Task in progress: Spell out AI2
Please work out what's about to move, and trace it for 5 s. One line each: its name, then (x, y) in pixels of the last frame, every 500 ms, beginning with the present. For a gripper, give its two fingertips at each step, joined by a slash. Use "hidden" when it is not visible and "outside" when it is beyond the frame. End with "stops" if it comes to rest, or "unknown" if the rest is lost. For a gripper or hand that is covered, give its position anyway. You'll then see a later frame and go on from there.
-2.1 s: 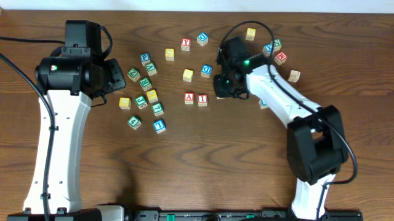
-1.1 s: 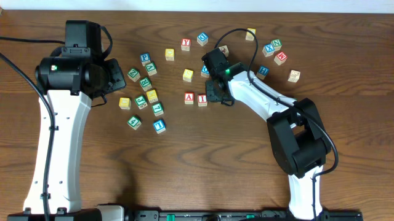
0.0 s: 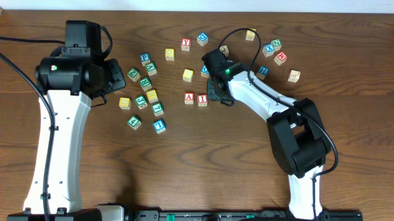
robot's right gripper: (216, 94)/(223, 94) (214, 94)/(225, 94) (209, 81)/(221, 80) (199, 96)/(199, 96) (195, 101)/(195, 101) (195, 100)/(195, 100) (195, 100)/(195, 100) (198, 98)/(198, 98) (201, 95)/(201, 95) (199, 97)/(199, 97) (204, 106)/(204, 106)

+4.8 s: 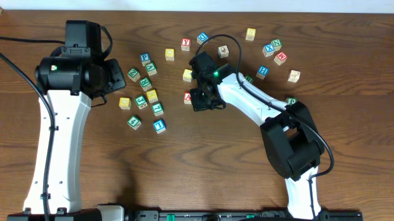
robot's right gripper: (200, 105)/(200, 105) (207, 104)/(207, 104) (208, 103)/(208, 103) (196, 98)/(196, 98) (196, 90)/(196, 90) (199, 90)/(199, 90) (200, 90)/(200, 90) (203, 91)/(203, 91) (205, 89)/(205, 89) (231, 90)/(231, 90) (227, 98)/(227, 98)

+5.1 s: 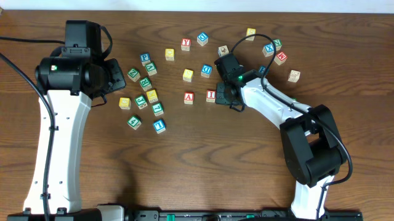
robot's right gripper: (227, 98)/(227, 98) (226, 95)/(226, 95) (225, 94)/(225, 94) (228, 95)/(229, 95) (198, 84)/(198, 84) (181, 91)/(181, 91) (182, 97)/(182, 97) (186, 97)/(186, 97) (188, 96)/(188, 96) (191, 94)/(191, 94) (193, 91)/(193, 91)

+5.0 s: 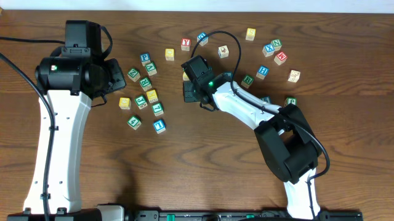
robot's right gripper: (193, 91)/(193, 91) (194, 91)/(194, 91) (202, 86)/(202, 86) (229, 88)/(229, 88) (230, 96)/(230, 96) (229, 98)/(229, 98) (227, 96)/(227, 96) (228, 97)/(228, 97) (249, 75)/(256, 75) (260, 90)/(296, 92) (284, 76)/(324, 84)

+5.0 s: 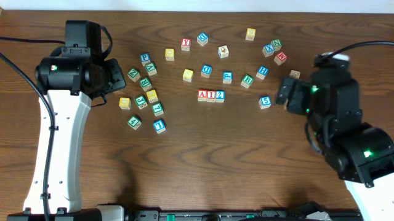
robot's left gripper: (102, 80)/(116, 79) (102, 80)/(116, 79) (102, 80)/(116, 79) (102, 80)/(116, 79) (102, 80)/(116, 79) (101, 80)/(115, 79) (90, 74)/(105, 73) (90, 84)/(106, 83) (99, 113)/(114, 113) (96, 124)/(131, 126) (98, 128)/(132, 130)
robot's right gripper: (284, 76)/(324, 84) (317, 78)/(354, 88) (299, 115)/(330, 121) (294, 122)/(324, 128) stops

